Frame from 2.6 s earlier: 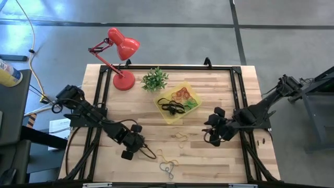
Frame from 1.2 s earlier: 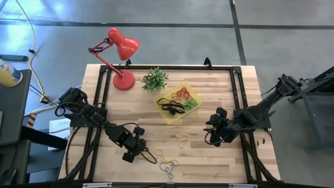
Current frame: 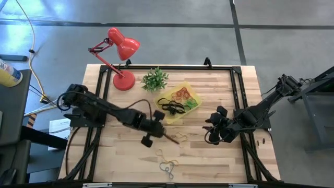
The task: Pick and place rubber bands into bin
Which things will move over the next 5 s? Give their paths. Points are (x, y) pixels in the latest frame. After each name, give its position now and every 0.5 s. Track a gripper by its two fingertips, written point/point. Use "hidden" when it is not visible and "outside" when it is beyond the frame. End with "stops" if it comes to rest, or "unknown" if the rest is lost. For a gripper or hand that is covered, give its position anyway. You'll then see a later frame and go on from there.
yellow rubber band: (165, 132) (168, 125) (170, 118) stops
yellow rubber band: (181, 139) (181, 139) (181, 139) (181, 139) (181, 139) (181, 139) (181, 139) (181, 139) (183, 137) (186, 133) (176, 115)
robot's left gripper: (162, 131)/(162, 131) (175, 105)/(175, 105) (170, 111)/(170, 111) (169, 112)/(168, 115) (172, 126)/(170, 131) (153, 135)/(150, 139) (139, 127)/(137, 132) (132, 125)/(131, 129) (133, 123)/(132, 128) (133, 122)/(133, 126) (134, 120)/(134, 124)
robot's right gripper: (203, 127)/(205, 122) (202, 124)/(204, 119) (202, 124)/(204, 119) (201, 122)/(203, 117) (200, 130)/(202, 125) (188, 142)/(188, 136) (186, 139)/(187, 135) (185, 141)/(185, 136) (187, 137)/(187, 136) (187, 130)/(187, 130) (181, 112)/(181, 112)

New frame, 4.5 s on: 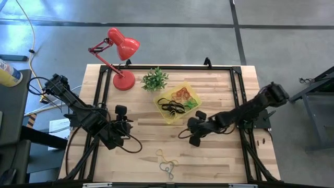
yellow rubber band: (186, 133) (176, 115) (174, 115) (171, 115) stops
robot's left gripper: (133, 122)/(133, 126) (134, 120)/(134, 124) (134, 119)/(134, 124) (134, 118)/(134, 123) (135, 120)/(136, 125) (144, 134)/(142, 138) (157, 149)/(154, 153) (164, 154)/(161, 157) stops
robot's right gripper: (187, 130)/(187, 130) (181, 112)/(181, 112) (173, 106)/(173, 106) (171, 115)/(171, 115) (169, 118)/(171, 114) (175, 126)/(176, 120) (190, 145)/(190, 140) (202, 150)/(204, 145) (204, 153)/(207, 146) stops

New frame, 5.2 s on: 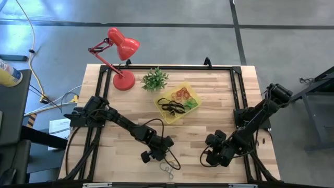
yellow rubber band: (166, 158) (166, 157) (166, 156) hidden hidden hidden (170, 114) (169, 115) hidden hidden hidden
robot's left gripper: (163, 157)/(160, 158) (161, 156)/(161, 156) (166, 153)/(166, 153) (169, 151)/(169, 151) (176, 143)/(176, 143) (181, 129)/(181, 129) (182, 110)/(182, 110) (177, 105)/(177, 105) (170, 117)/(170, 117) (172, 117)/(170, 118) (168, 131)/(164, 134)
robot's right gripper: (204, 152)/(207, 146) (204, 151)/(206, 145) (205, 150)/(207, 144) (203, 148)/(206, 141) (204, 147)/(206, 141) (204, 145)/(206, 139) (203, 144)/(205, 137) (202, 142)/(205, 136) (202, 142)/(205, 136) (200, 140)/(203, 134) (197, 141)/(200, 135)

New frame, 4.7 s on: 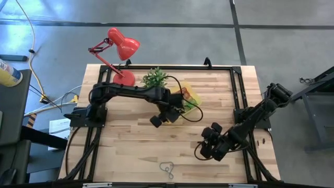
robot's left gripper: (171, 119)/(168, 122) (167, 142)/(164, 144) (171, 149)/(169, 152) (168, 157)/(166, 161) (168, 162)/(168, 166) (164, 163)/(164, 167) (163, 161)/(163, 165) (163, 162)/(163, 165) (164, 160)/(164, 160) (166, 154)/(166, 154) (164, 147)/(164, 147)
robot's right gripper: (198, 142)/(201, 136) (197, 141)/(200, 135) (202, 147)/(203, 140) (205, 151)/(206, 144) (209, 150)/(209, 143) stops

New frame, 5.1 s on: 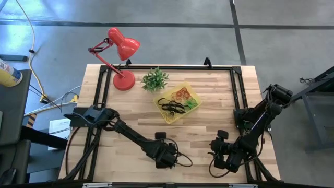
robot's left gripper: (165, 148)/(165, 148) (167, 148)/(166, 150) (171, 154)/(170, 159) (170, 156)/(169, 161) (169, 156)/(169, 162) (168, 160)/(168, 166) (168, 158)/(168, 159) (169, 154)/(169, 154) (174, 148)/(174, 148) (183, 141)/(183, 141) (186, 123)/(186, 123)

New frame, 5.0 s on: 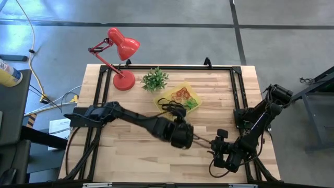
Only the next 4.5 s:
robot's left gripper: (186, 123)/(186, 123) (189, 99)/(189, 99) (188, 95)/(188, 95) (185, 97)/(185, 100) (179, 96)/(177, 104) (182, 98)/(178, 107) (163, 104)/(161, 114) (152, 102)/(151, 113) (142, 102)/(142, 112) (134, 102)/(135, 112)
robot's right gripper: (208, 151)/(209, 143) (208, 151)/(209, 144) (206, 149)/(207, 142) (202, 145)/(204, 139) (202, 148)/(203, 142) (193, 140)/(195, 133) (194, 119)/(195, 112) (200, 103)/(199, 97) (213, 105)/(211, 100) (212, 104)/(212, 98)

